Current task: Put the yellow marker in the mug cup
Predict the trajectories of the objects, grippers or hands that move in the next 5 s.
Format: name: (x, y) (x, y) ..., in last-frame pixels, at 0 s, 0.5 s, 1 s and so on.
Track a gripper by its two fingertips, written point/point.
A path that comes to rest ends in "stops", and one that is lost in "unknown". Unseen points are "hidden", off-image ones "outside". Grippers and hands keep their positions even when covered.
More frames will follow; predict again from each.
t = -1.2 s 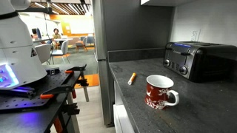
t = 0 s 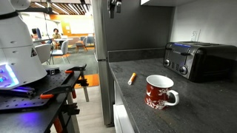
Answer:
orange-yellow marker: (132, 79) (132, 79) (132, 79) (132, 79) (132, 79) (132, 79) (132, 78) (135, 75) (138, 72) (142, 68) (148, 62)
gripper: (119, 13)/(113, 18) (132, 38)/(121, 39) (133, 42)/(122, 42) (136, 51)/(122, 51) (137, 66)/(124, 64) (139, 72)/(126, 69) (139, 76)/(130, 73) (136, 76)/(133, 75) (141, 68)/(138, 68) (148, 63)/(145, 63) (163, 51)/(160, 51)

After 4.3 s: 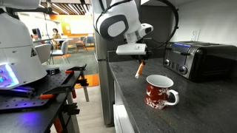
orange-yellow marker: (140, 69) (146, 64) (151, 60) (149, 63) (152, 60) (159, 56) (166, 52) (172, 56) (177, 69) (171, 80) (161, 85)
gripper: (145, 64)/(142, 64) (160, 55)/(157, 54) (163, 53)/(160, 53) (161, 58)/(158, 58) (166, 52)/(164, 52) (175, 45)/(171, 46) (179, 39)/(175, 40) (187, 47)/(182, 47) (194, 62)/(188, 61) (186, 66)/(181, 65) (175, 69)/(170, 68)

